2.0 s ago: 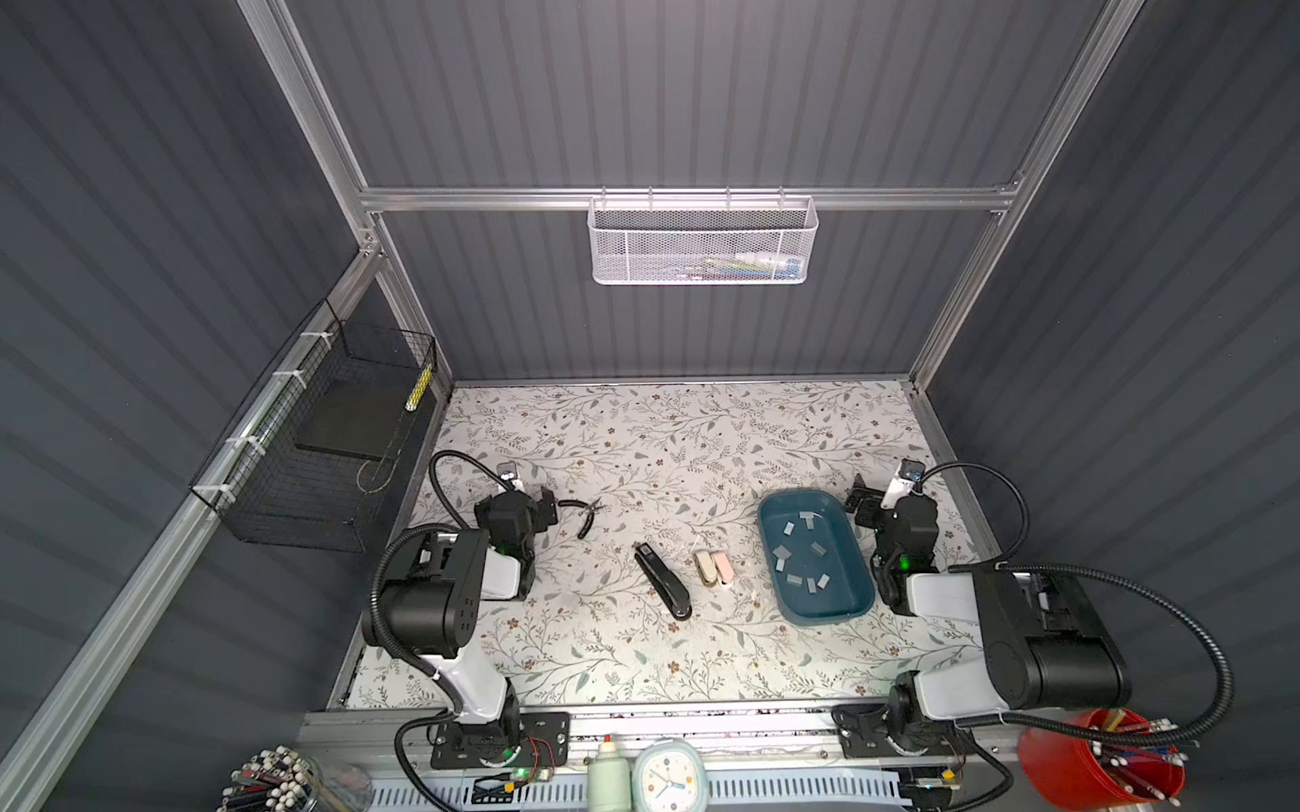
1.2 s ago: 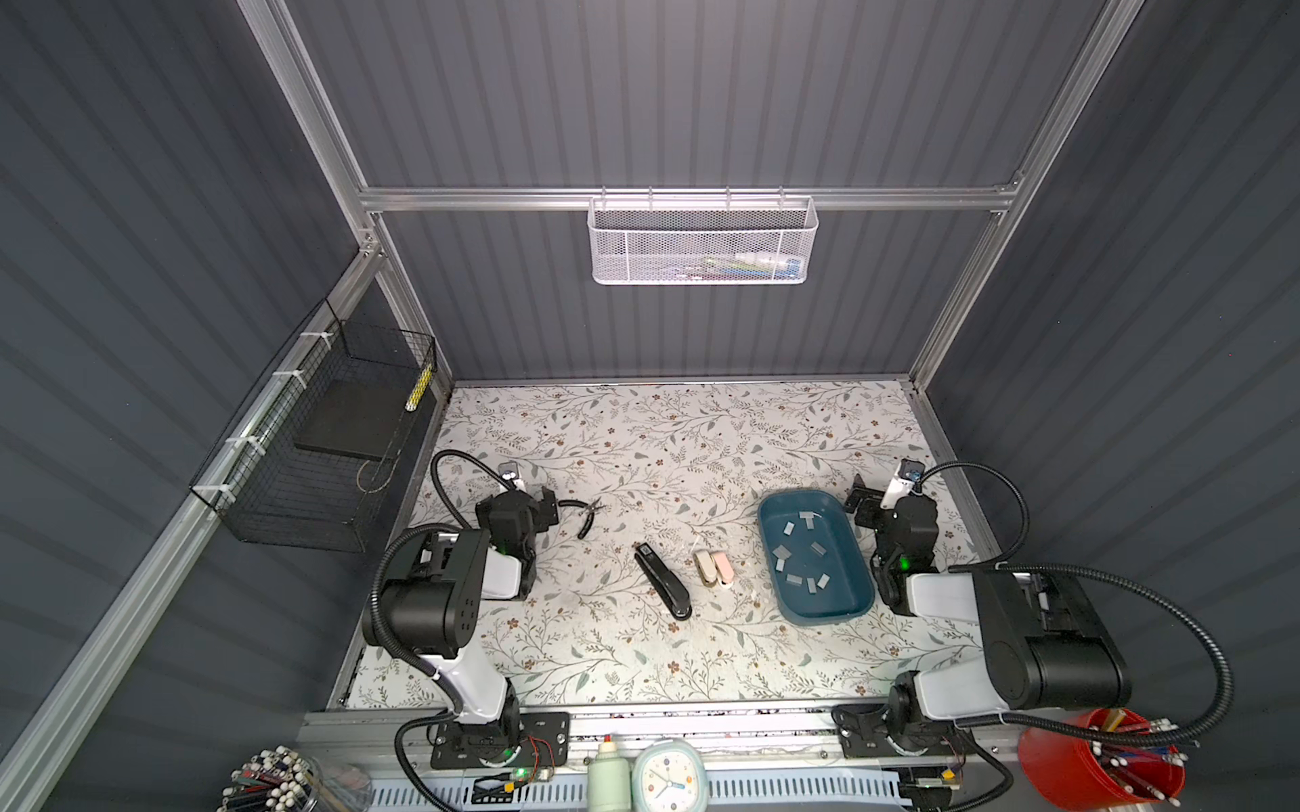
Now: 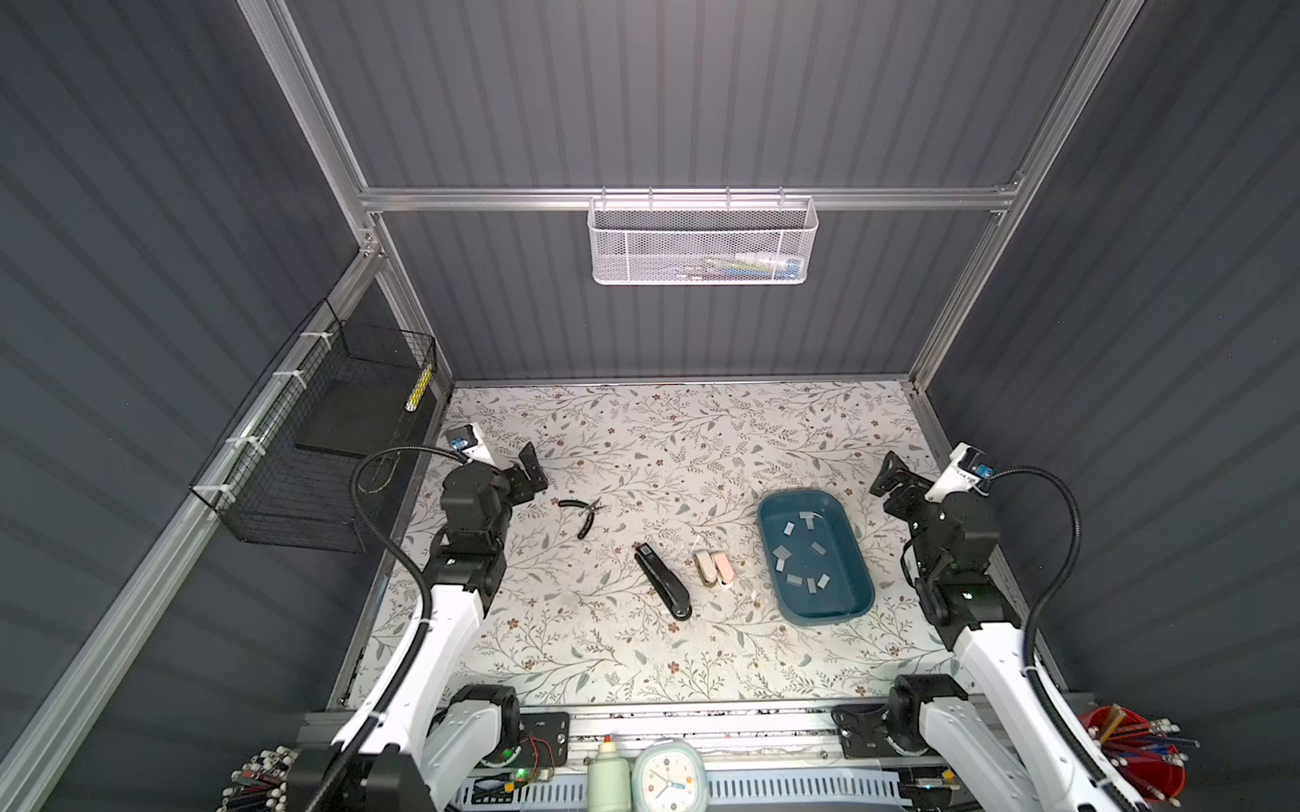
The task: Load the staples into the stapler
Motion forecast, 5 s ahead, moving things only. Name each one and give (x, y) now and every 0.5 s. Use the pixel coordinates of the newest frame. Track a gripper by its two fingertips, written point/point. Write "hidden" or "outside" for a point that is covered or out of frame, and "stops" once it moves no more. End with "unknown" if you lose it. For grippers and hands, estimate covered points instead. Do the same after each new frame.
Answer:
robot's left gripper: (478, 462)/(531, 446) (475, 422)/(524, 399) (553, 368)/(596, 385) (660, 485)/(660, 527) (670, 571)/(651, 607) (688, 580)/(665, 608) (685, 590)/(670, 607) (680, 592)/(670, 603) (688, 554)/(681, 568) (704, 504)/(708, 521) (690, 515)/(700, 529)
robot's right gripper: (890, 454)/(940, 477) (822, 446)/(869, 458) (822, 458)/(871, 470) (824, 459)/(874, 472) (822, 461)/(872, 474) (819, 463)/(869, 475) (819, 464)/(869, 476) (819, 463)/(869, 476) (827, 458)/(876, 475) (834, 455)/(881, 474) (814, 463)/(860, 479)

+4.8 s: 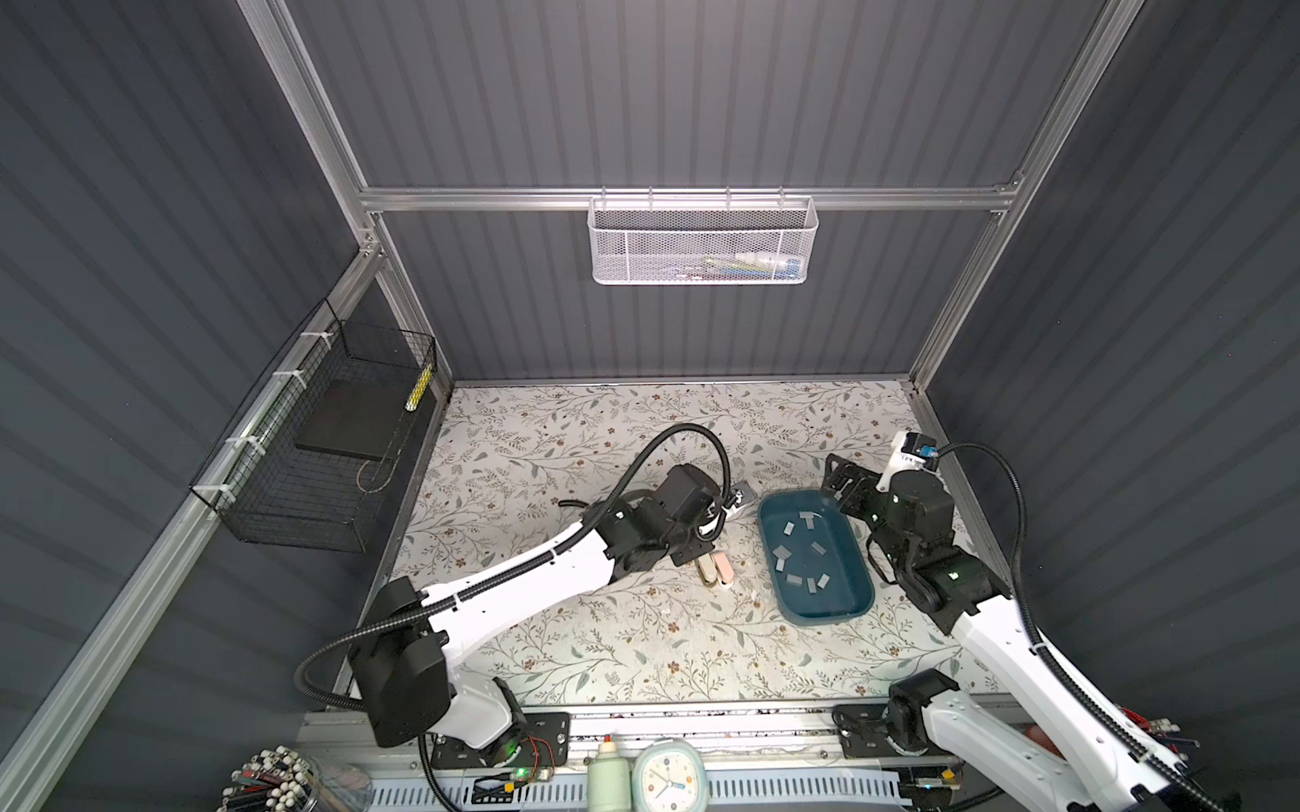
robot's right gripper: (830, 457)/(877, 475) (783, 477)/(822, 485) (739, 501)/(761, 501) (718, 511)/(737, 510) (715, 515)/(730, 514) (708, 517)/(714, 517) (706, 521)/(710, 521) (712, 524)/(715, 524) (727, 518)/(731, 519) (739, 511)/(759, 516) (772, 488)/(804, 486)

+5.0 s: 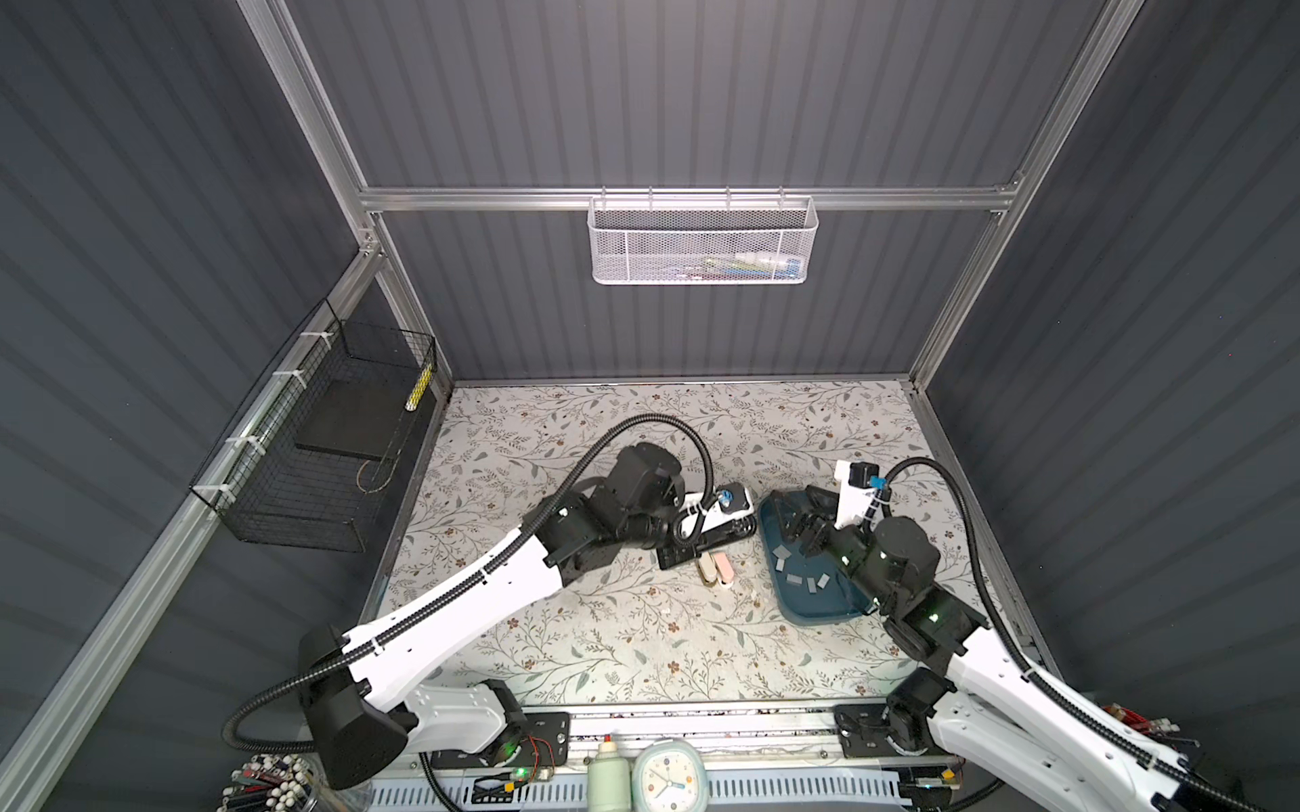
black stapler: (709, 542) (677, 561) (664, 568) (666, 564) (668, 565) (668, 566) (670, 570) (667, 567) (664, 561) stops
robot's left gripper: (717, 518)/(722, 537) (684, 536)/(682, 554) (683, 549)/(679, 567) (680, 545)/(677, 563) (688, 549)/(685, 568) (690, 553)/(688, 571) (694, 558)/(690, 576) (692, 556)/(688, 574) (685, 546)/(682, 565) (683, 537)/(680, 556) (672, 522)/(670, 542)
robot's right gripper: (772, 493)/(804, 488) (756, 523)/(777, 503) (730, 544)/(742, 520) (714, 561)/(722, 536) (697, 574)/(702, 548) (693, 572)/(697, 553) (693, 574)/(699, 549) (692, 572)/(696, 556) stops

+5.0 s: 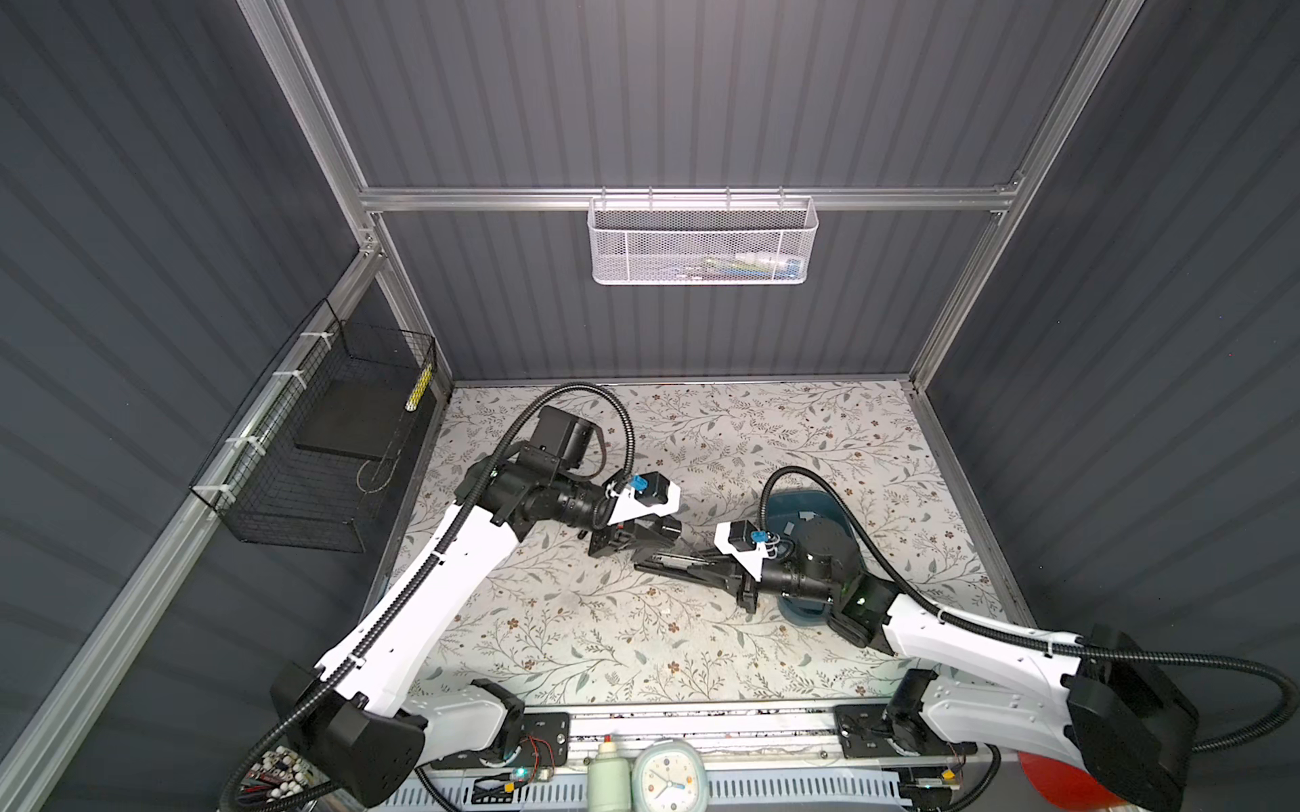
black stapler: (662, 552) (676, 545) (687, 538) (692, 541) (698, 522) (697, 516) (679, 513) (665, 515) (656, 523) (648, 532) (644, 536)
robot's left gripper: (672, 522)/(670, 542) (667, 497)/(668, 517) (669, 474)/(673, 493) (659, 475)/(664, 493) (637, 472)/(655, 501) (583, 450)/(631, 470) (527, 471)/(581, 463) (506, 483)/(559, 466) (506, 484)/(559, 467) (503, 486)/(557, 468) (516, 487)/(570, 471)
robot's right gripper: (690, 566)/(691, 558) (704, 561)/(706, 553) (723, 557)/(725, 549) (733, 559)/(734, 551) (742, 559)/(743, 552) (741, 544)/(745, 537) (703, 544)/(709, 538) (679, 544)/(686, 541) (660, 562)/(667, 559) (651, 570)/(657, 568) (637, 574)/(673, 562)

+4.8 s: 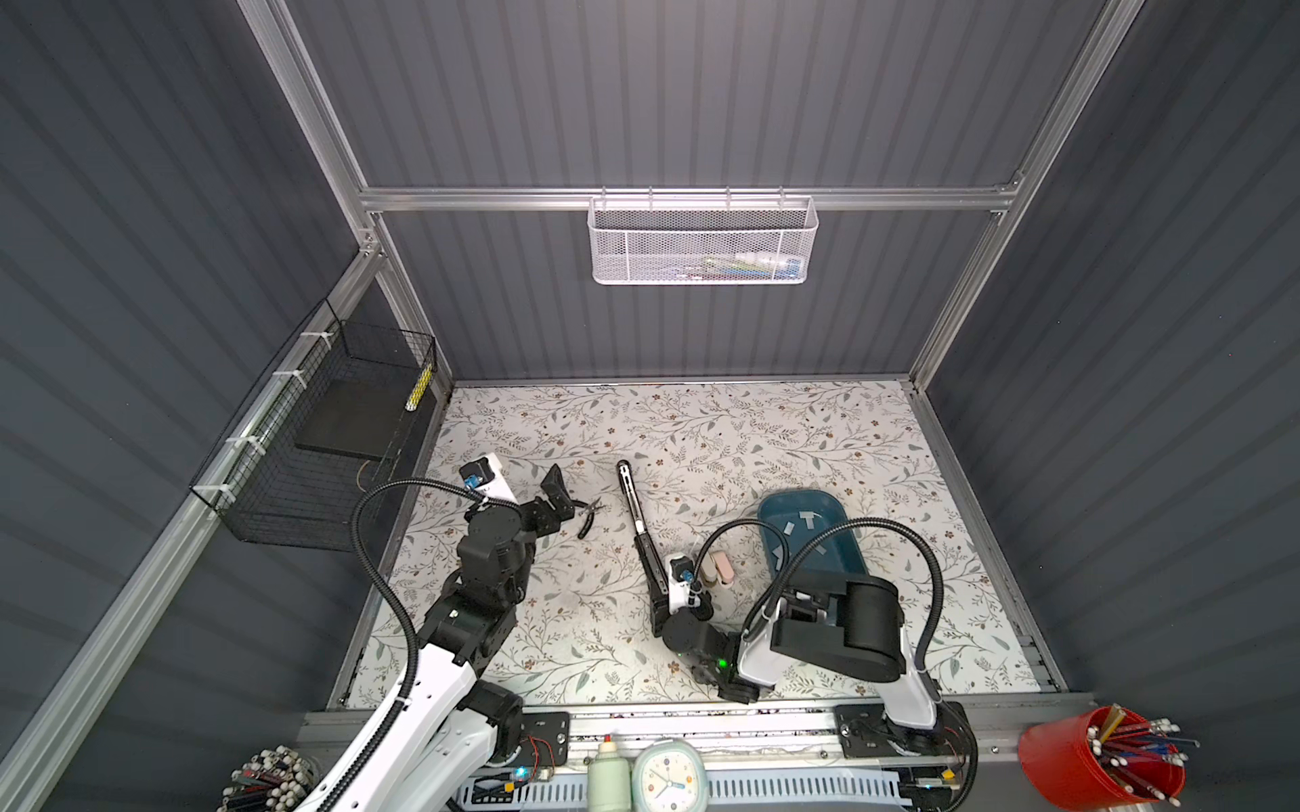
robot's left gripper: (503, 486)/(557, 468) (528, 490)/(579, 474) (553, 486)/(602, 472) (589, 485)/(632, 476) (611, 488)/(649, 484) (615, 500)/(640, 497) (617, 502)/(639, 499) (608, 475)/(650, 473) (604, 475)/(652, 476) (658, 467)/(690, 493) (695, 517)/(699, 549)
robot's right gripper: (646, 579)/(669, 572) (628, 558)/(676, 546) (669, 548)/(711, 546) (683, 499)/(727, 503) (744, 507)/(785, 508) (748, 508)/(787, 509) (749, 510)/(788, 510) (755, 509)/(801, 511) (795, 519)/(836, 536) (797, 539)/(847, 546) (831, 524)/(886, 539)

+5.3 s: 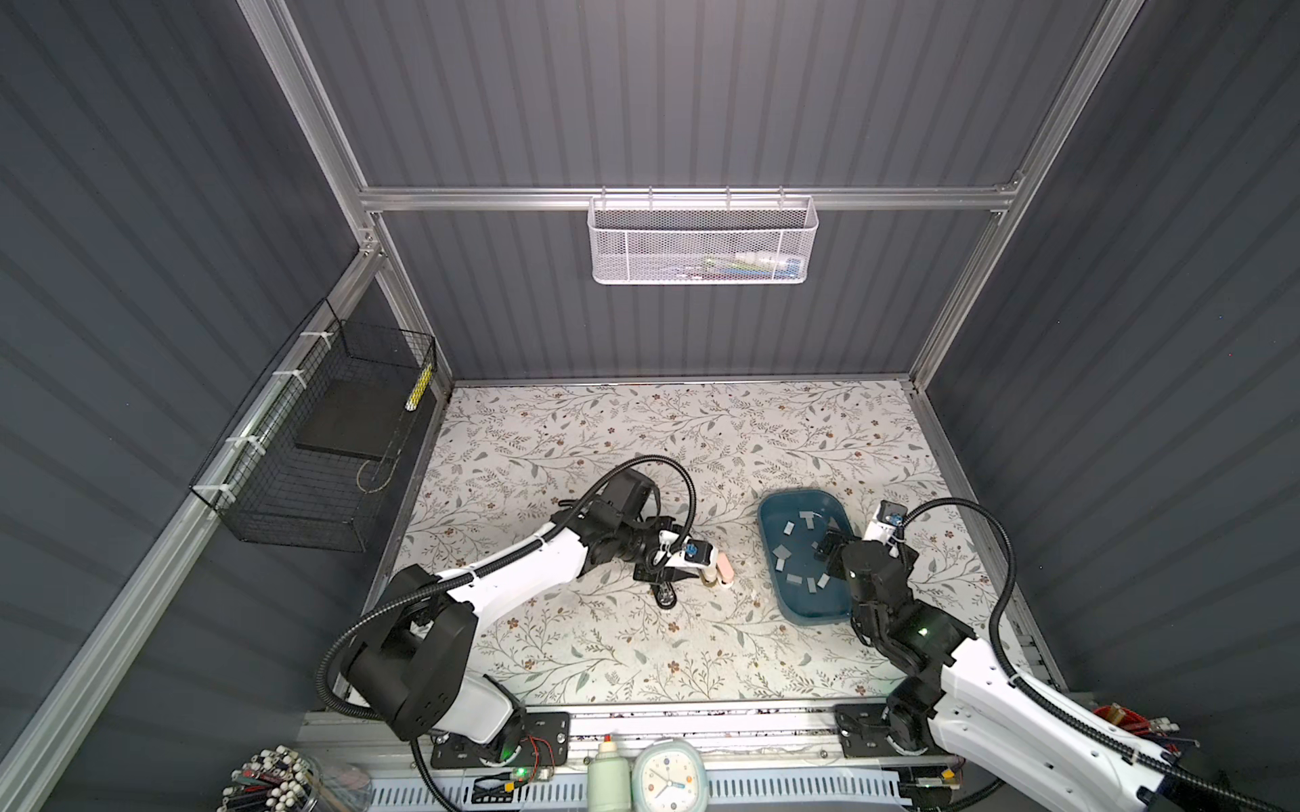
robot's left gripper: (701, 550)/(696, 576) (718, 559)/(708, 582) (714, 561)/(703, 586) (716, 561)/(705, 583) (708, 562)/(700, 579) (710, 564)/(702, 580) (712, 569)/(707, 580) (704, 527)/(706, 540) (705, 542)/(710, 555) (694, 534)/(702, 546) (706, 543)/(712, 555)
robot's right gripper: (831, 520)/(886, 535) (830, 516)/(883, 531) (823, 520)/(876, 533) (821, 521)/(874, 533) (819, 520)/(872, 531) (818, 521)/(871, 532) (818, 521)/(871, 532) (823, 520)/(875, 535) (802, 527)/(841, 533) (746, 547)/(781, 542) (731, 558)/(755, 555)

